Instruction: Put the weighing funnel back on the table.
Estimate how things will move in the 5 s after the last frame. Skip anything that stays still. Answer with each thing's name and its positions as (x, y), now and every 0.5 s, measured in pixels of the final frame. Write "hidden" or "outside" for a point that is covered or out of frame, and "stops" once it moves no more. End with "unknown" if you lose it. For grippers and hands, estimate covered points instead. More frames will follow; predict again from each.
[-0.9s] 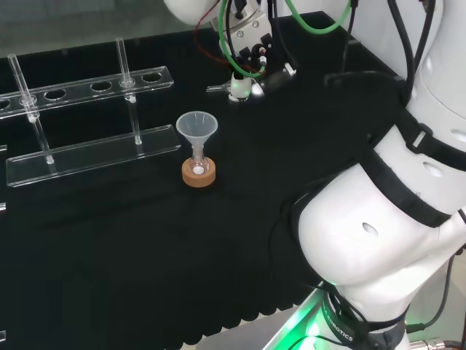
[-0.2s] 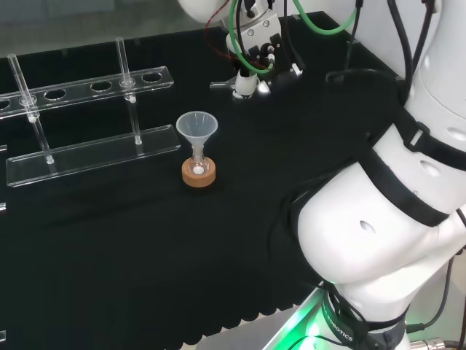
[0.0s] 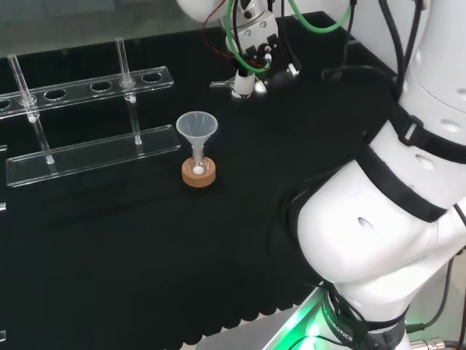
clear glass weighing funnel: (232, 87) (234, 86) (231, 99) (226, 109) (221, 117) (216, 122) (215, 123) (216, 125) (218, 127) (222, 128) (223, 129)
robot's hand: (246, 86) (247, 85) (243, 98) (238, 107) (232, 117) (227, 121) (225, 123) (230, 125) (229, 127) (226, 125) (222, 116)

